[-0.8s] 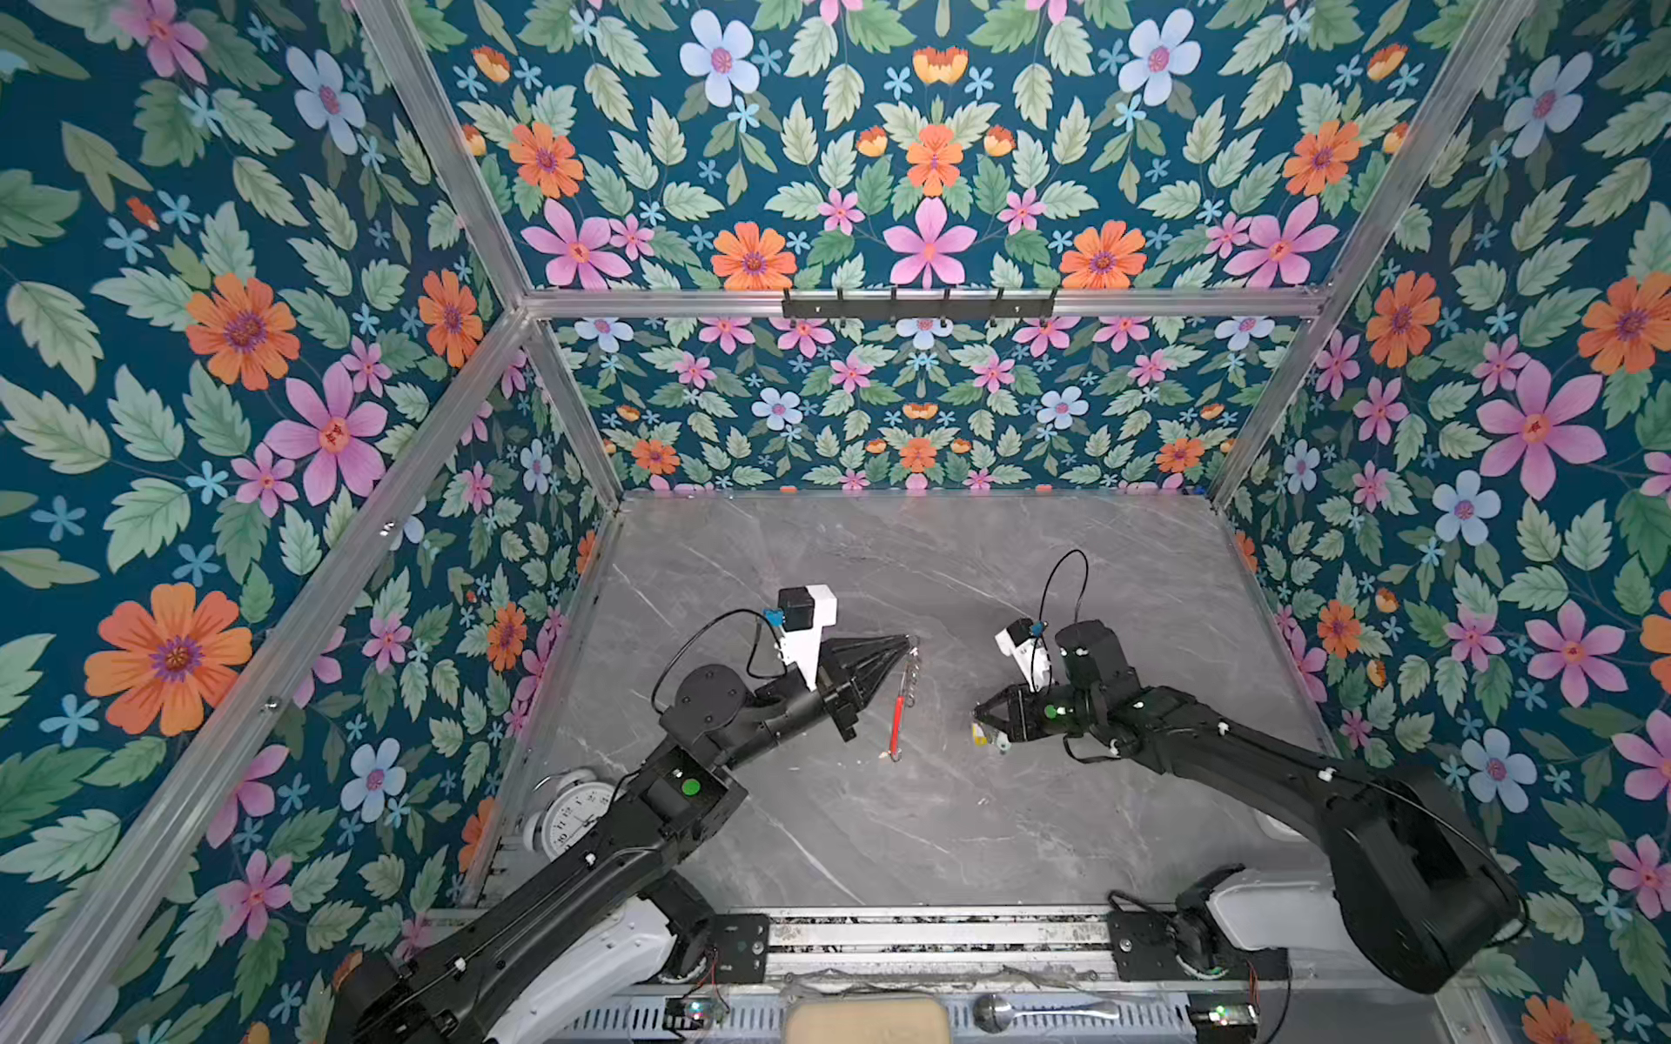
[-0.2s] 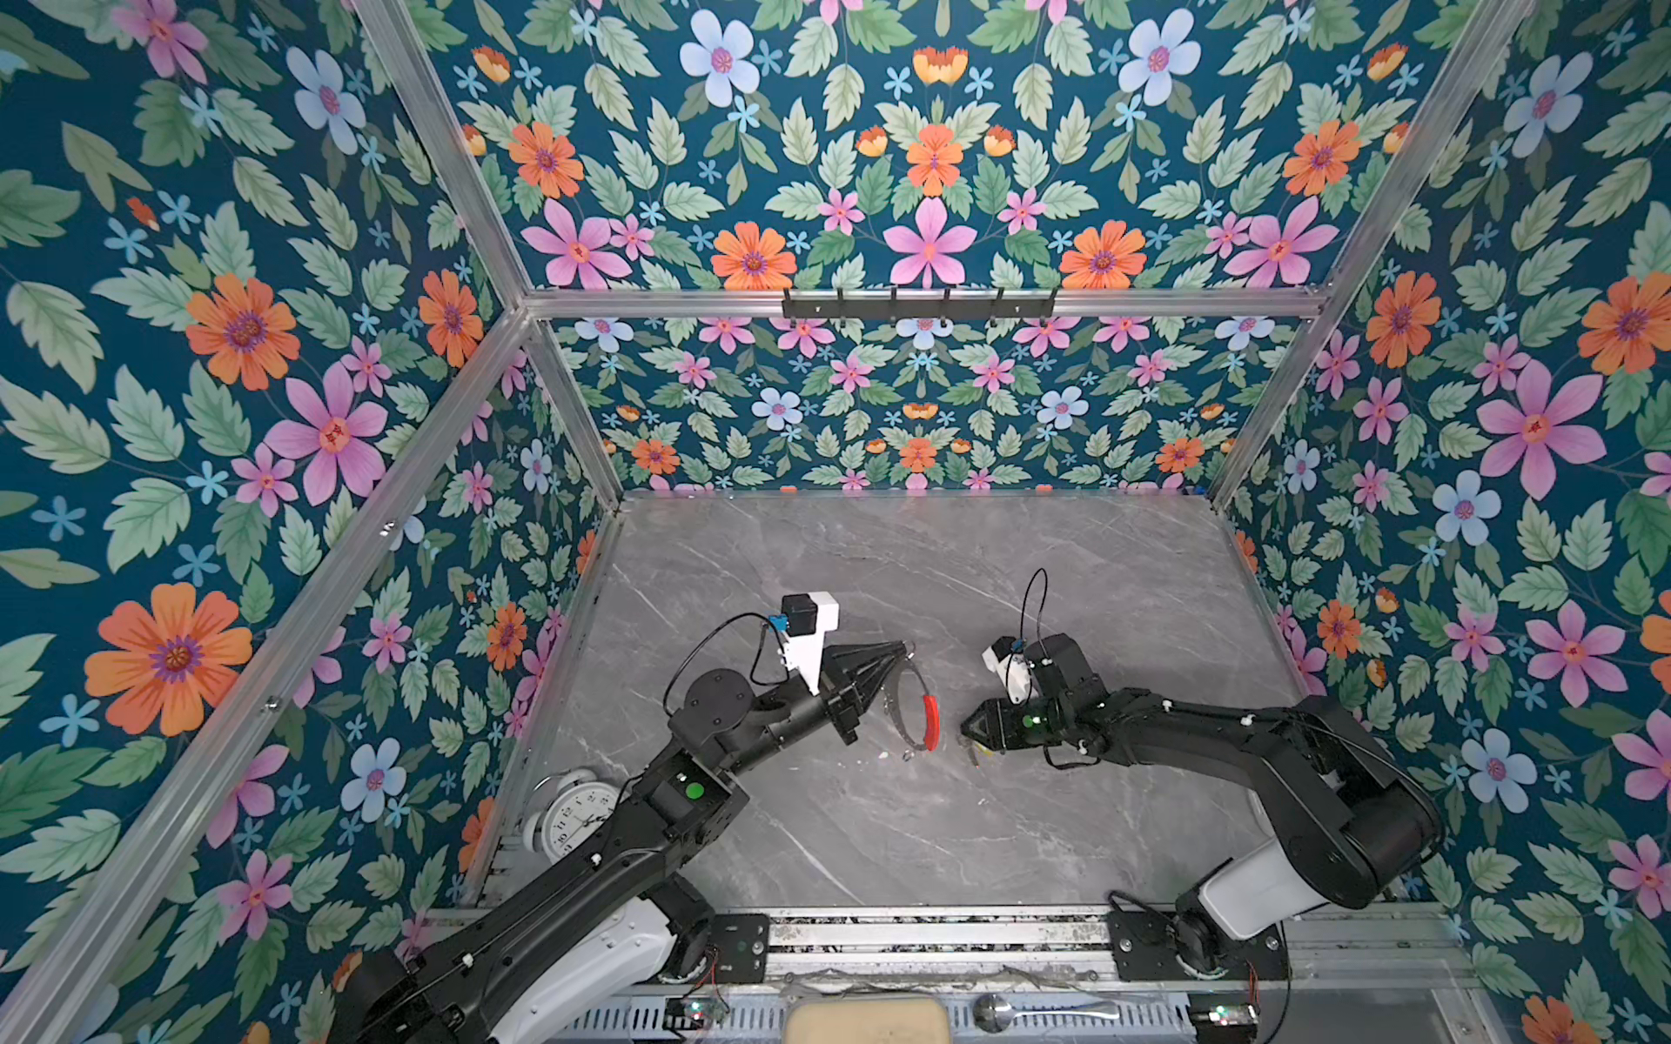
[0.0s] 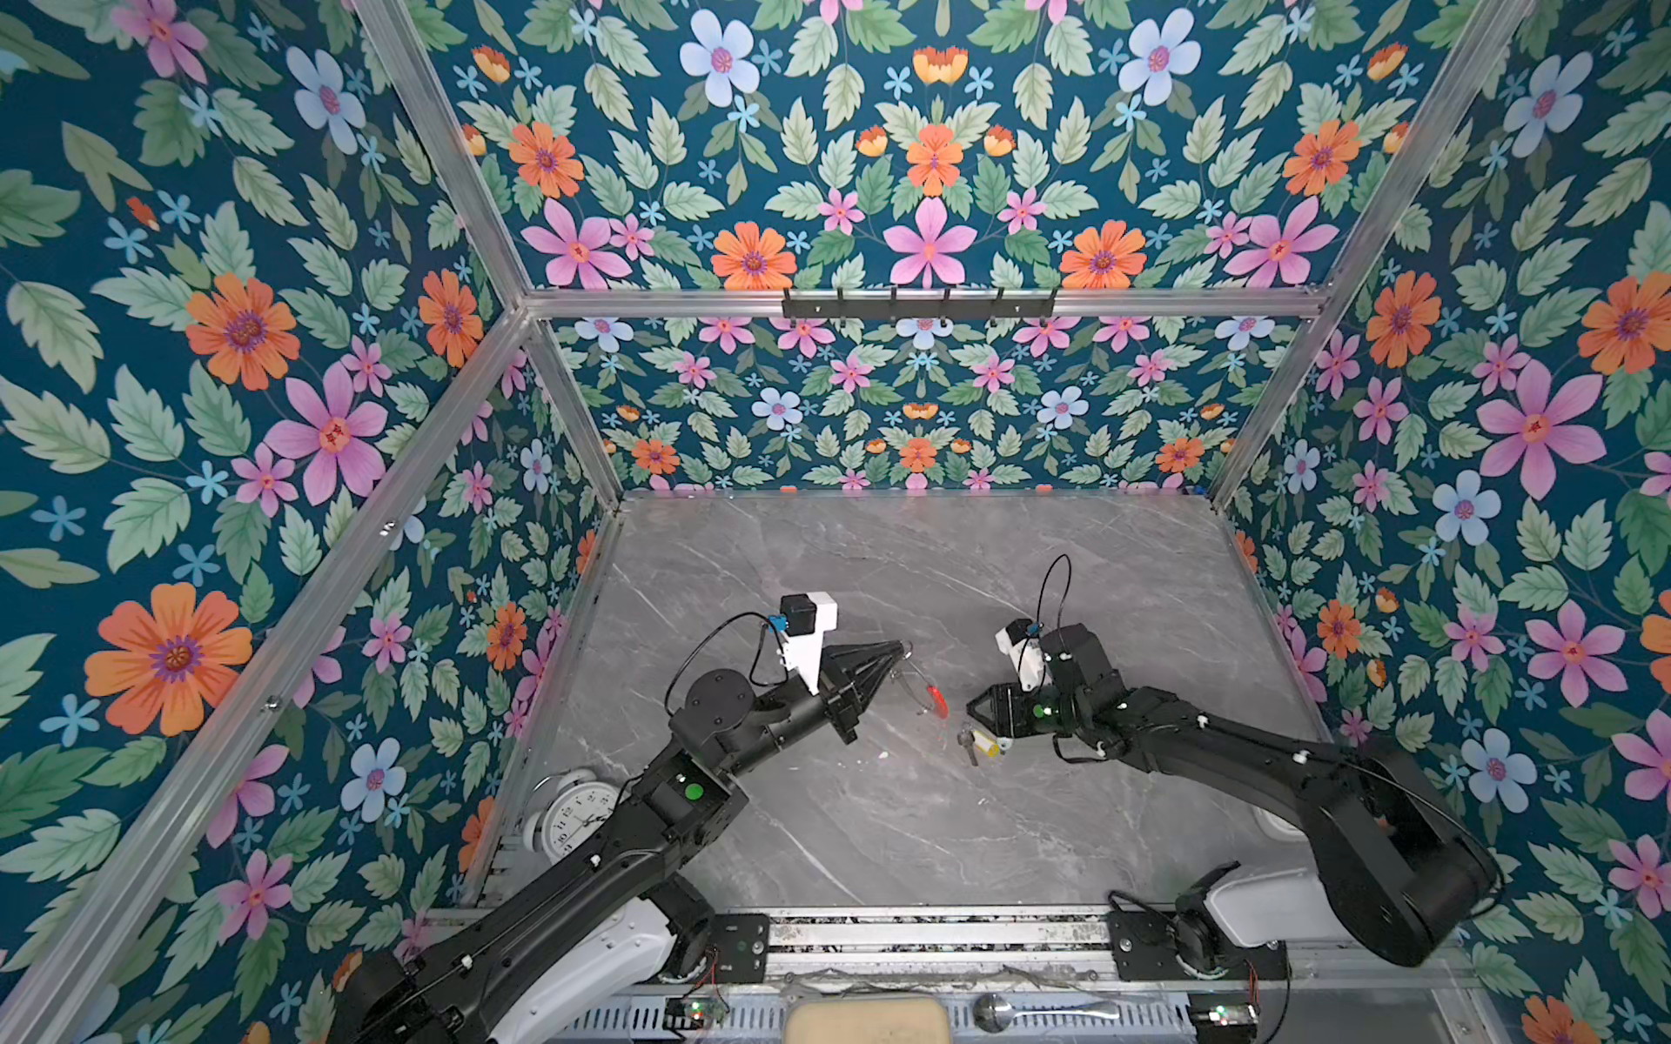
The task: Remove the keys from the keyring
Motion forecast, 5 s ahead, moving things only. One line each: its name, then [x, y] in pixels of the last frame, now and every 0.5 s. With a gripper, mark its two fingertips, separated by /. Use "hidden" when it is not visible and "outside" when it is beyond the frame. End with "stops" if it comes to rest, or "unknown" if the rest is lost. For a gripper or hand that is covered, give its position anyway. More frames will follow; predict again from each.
large metal keyring with red grip: [919, 689] [924, 689] [916, 692] [906, 702] [893, 752] stops
robot's left gripper: [902, 647]/[902, 647] [903, 642]/[903, 642] [906, 640]/[906, 640] [889, 630]/[908, 647] [858, 615]/[903, 658] [859, 618]/[905, 660] [852, 613]/[902, 652] [705, 599]/[779, 593] [646, 649]/[713, 635] stops
robot's right gripper: [969, 710]/[991, 708] [967, 662]/[988, 639] [910, 685]/[929, 658] [912, 678]/[913, 676] [894, 729]/[895, 728] [890, 731]/[906, 724] [916, 685]/[957, 667] [978, 640]/[1041, 627] [1069, 609]/[1138, 615] [1135, 637]/[1203, 650] [1114, 647]/[1176, 655]

